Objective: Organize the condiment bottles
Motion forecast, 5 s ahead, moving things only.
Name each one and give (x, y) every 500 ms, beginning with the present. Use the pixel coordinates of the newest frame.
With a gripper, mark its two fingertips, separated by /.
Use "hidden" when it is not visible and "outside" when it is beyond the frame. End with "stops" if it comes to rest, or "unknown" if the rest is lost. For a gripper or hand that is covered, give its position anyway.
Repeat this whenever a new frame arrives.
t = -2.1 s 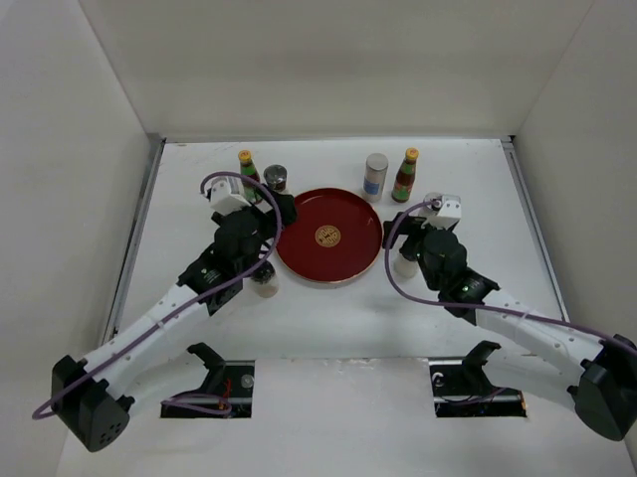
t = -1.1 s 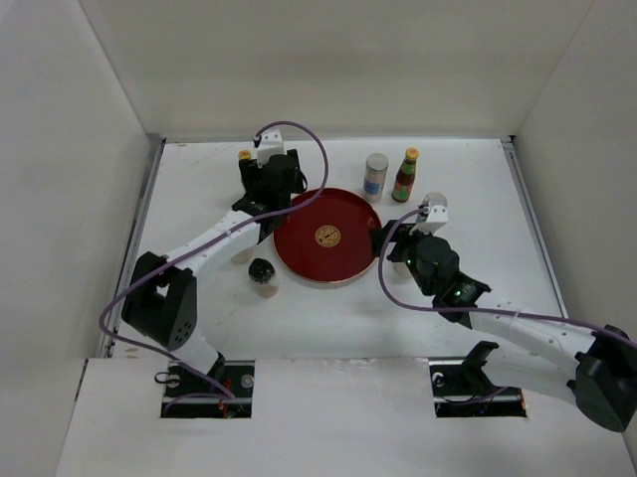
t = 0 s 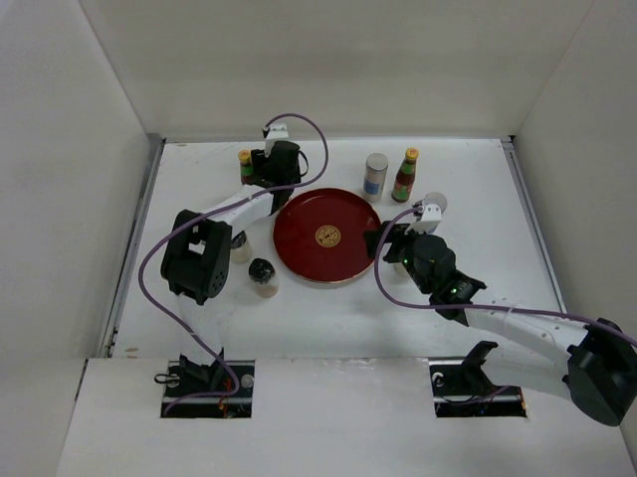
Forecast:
blue-label shaker with silver lid: (374, 177) (374, 177) (374, 177) (374, 177) (374, 177) (374, 177) (374, 177) (370, 178) (357, 183) (348, 190) (345, 196)
robot's left gripper: (269, 173)/(288, 170) (275, 155)/(296, 152) (301, 174)/(321, 172) (306, 180)/(330, 179) (295, 181)/(311, 178) (294, 231)/(307, 231) stops
robot's right gripper: (365, 232)/(391, 230) (365, 231)/(392, 229) (374, 227)/(400, 228) (374, 228)/(400, 228) (382, 218)/(390, 218) (364, 168)/(394, 173) (363, 163)/(392, 167) (369, 160)/(390, 163) (350, 164)/(374, 164) (339, 180)/(362, 180) (343, 165)/(375, 167)

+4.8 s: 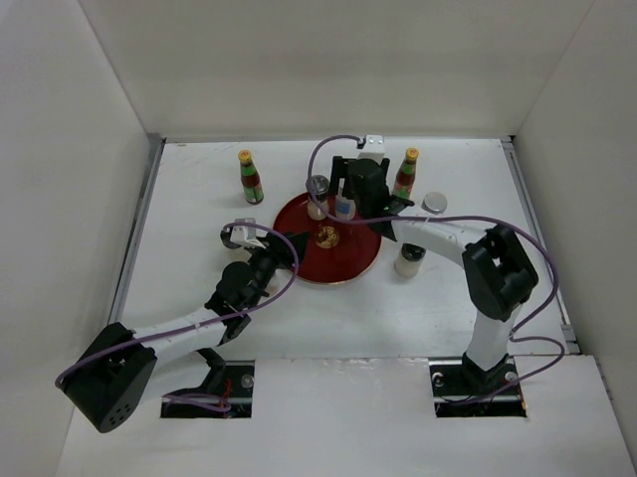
yellow-capped sauce bottle: (405, 176) (405, 176) (405, 176) (405, 176) (403, 171) (386, 192) (370, 206) (362, 211) stops
robot's left gripper: (294, 232)/(307, 231) (294, 233)/(307, 233) (294, 233)/(307, 233) (294, 233)/(307, 233) (292, 233)/(305, 232) (288, 230)/(300, 229) (275, 224)/(289, 221) (246, 199)/(266, 188) (228, 162)/(250, 149) (234, 156)/(255, 148) (237, 162)/(253, 158)
robot's right gripper: (334, 175)/(365, 176) (399, 135)/(430, 144) (398, 150)/(422, 154) (404, 149)/(418, 150) (407, 146)/(420, 147) (381, 163)/(396, 163) (367, 178)/(381, 177) (349, 183)/(377, 180) (369, 197)/(400, 197) (366, 222)/(395, 222) (366, 223)/(394, 222)

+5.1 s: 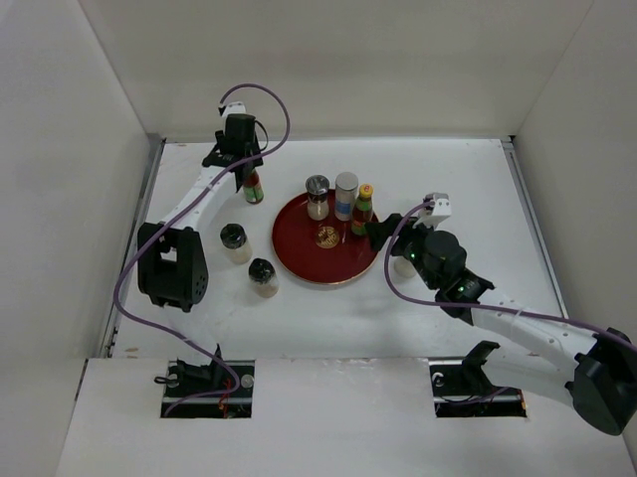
yellow-capped sauce bottle: (250, 178) (246, 176) (280, 170) (288, 187) (293, 196) (298, 203) stops
black-capped jar of tan spice: (263, 277) (263, 277) (263, 277) (263, 277) (263, 277) (263, 277) (263, 277) hidden hidden hidden (331, 223)
robot's left gripper: (240, 158)/(251, 156) (239, 156)/(249, 154) (266, 143)/(277, 142) (291, 177)/(302, 176) (287, 185)/(312, 183) (255, 211)/(281, 206) (248, 266)/(277, 261) (256, 273)/(278, 270) (281, 241)/(302, 240) (312, 222)/(331, 222) (316, 213)/(343, 213)

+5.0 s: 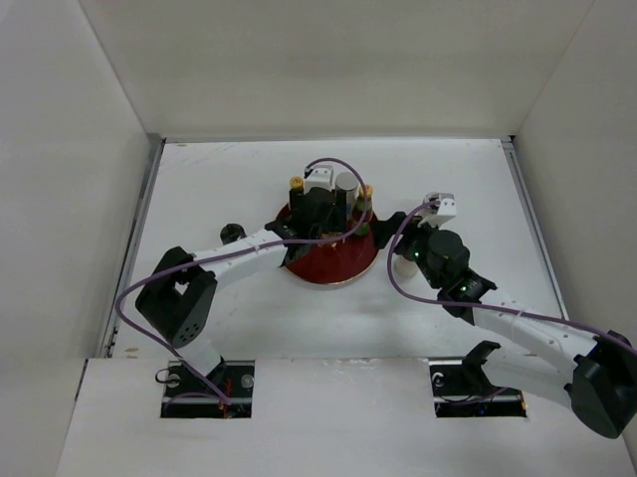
dark-lidded salt grinder: (236, 243) hidden hidden hidden hidden (298, 242) stops
blue-label shaker with silver lid: (429, 217) (429, 217) (429, 217) (429, 217) (429, 217) (429, 217) (429, 217) (429, 217) (429, 217) (406, 219) (347, 227)
robot's left gripper: (316, 213)/(343, 213) (244, 217)/(273, 209) (223, 242)/(251, 232) (224, 237)/(243, 229) (277, 224)/(298, 222) (285, 231)/(310, 229) (278, 225)/(299, 222) (257, 240)/(262, 238) (259, 244)/(264, 242) (257, 246)/(263, 243) (253, 243)/(259, 241)
robot's right gripper: (372, 221)/(400, 221) (372, 221)/(400, 221) (371, 221)/(400, 222) (370, 222)/(399, 222) (370, 222)/(399, 222) (371, 222)/(399, 222) (401, 210)/(411, 211) (427, 192)/(462, 201) (417, 197)/(448, 203) (433, 181)/(459, 187) (344, 219)/(369, 214)

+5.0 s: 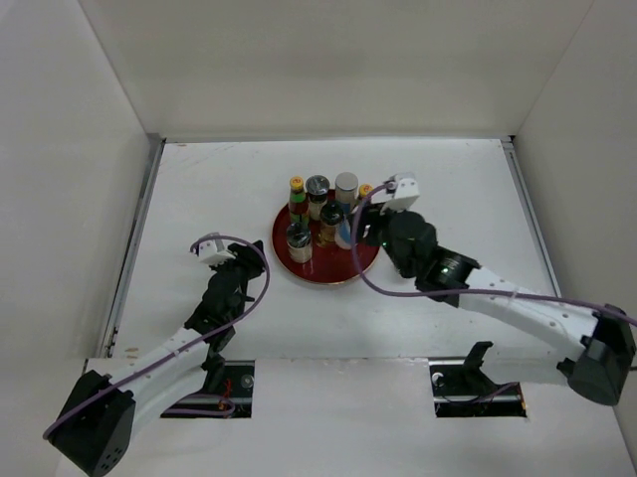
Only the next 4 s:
blue-label shaker with silver lid: (347, 226) (333, 249) stops
black-capped jar of white powder: hidden (410, 256) (410, 256) (410, 256) (404, 252) (394, 247) (364, 239) stops
robot's right gripper: (349, 214)/(374, 210) (321, 241)/(344, 234) (319, 229)/(354, 219) (396, 232)/(432, 236) (398, 245)/(429, 249) (390, 237)/(415, 238) (354, 231)/(377, 230) (347, 221)/(380, 220) (409, 228)/(443, 236)

